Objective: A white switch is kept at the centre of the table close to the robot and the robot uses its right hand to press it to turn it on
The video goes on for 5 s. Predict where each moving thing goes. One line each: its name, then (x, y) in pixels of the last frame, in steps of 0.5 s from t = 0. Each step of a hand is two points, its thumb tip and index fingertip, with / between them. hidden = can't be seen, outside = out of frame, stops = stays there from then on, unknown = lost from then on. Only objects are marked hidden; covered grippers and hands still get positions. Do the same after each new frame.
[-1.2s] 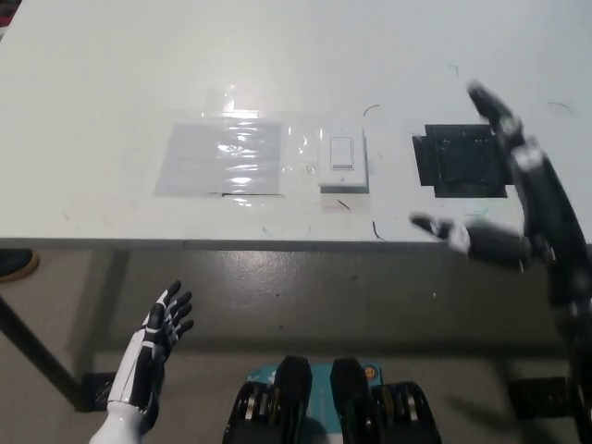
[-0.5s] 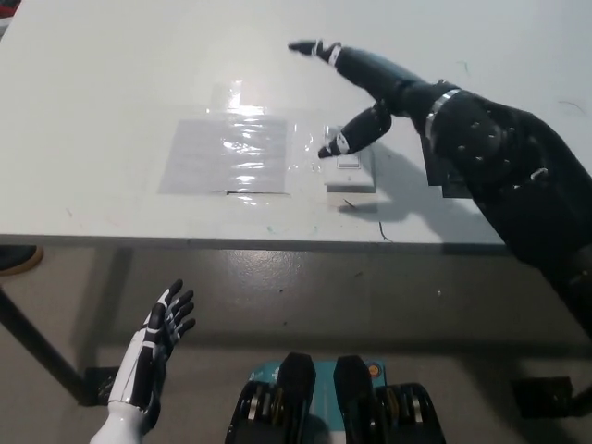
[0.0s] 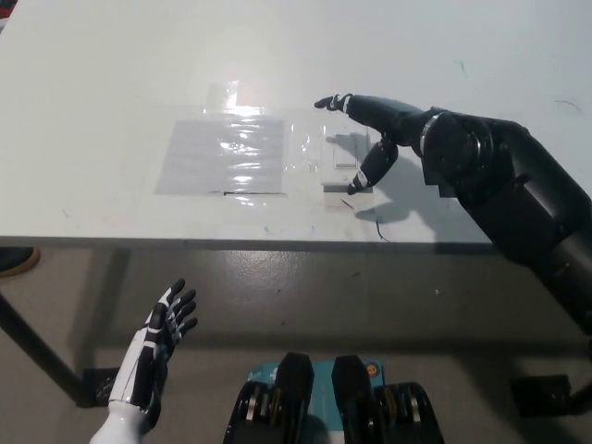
right robot hand: (350, 192)/(315, 105) (357, 209)/(321, 125) (366, 224)/(328, 145) (371, 234)/(329, 158) (375, 198)/(338, 109) (402, 205)/(397, 93) (434, 342)/(472, 231) (412, 368)/(462, 280) (413, 371)/(467, 289) stops

